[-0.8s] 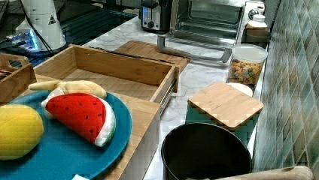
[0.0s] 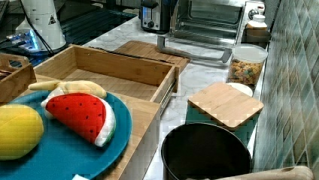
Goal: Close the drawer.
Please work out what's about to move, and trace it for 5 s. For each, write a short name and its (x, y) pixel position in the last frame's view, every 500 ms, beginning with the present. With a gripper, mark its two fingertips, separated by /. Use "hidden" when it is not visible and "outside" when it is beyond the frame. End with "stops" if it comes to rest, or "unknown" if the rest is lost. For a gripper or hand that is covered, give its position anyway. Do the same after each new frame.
wooden drawer with black handle: (109, 81) (109, 81) (109, 81) (109, 81) (109, 81) (107, 83) (96, 94) (76, 115) (68, 125) (66, 127) (66, 127)
black robot gripper: outside outside (157, 37)/(161, 38) (152, 47)/(156, 48) (146, 57)/(150, 58) (132, 61)/(136, 62) (123, 70)/(127, 71) (106, 88)/(110, 89) (98, 94)/(102, 95) stops

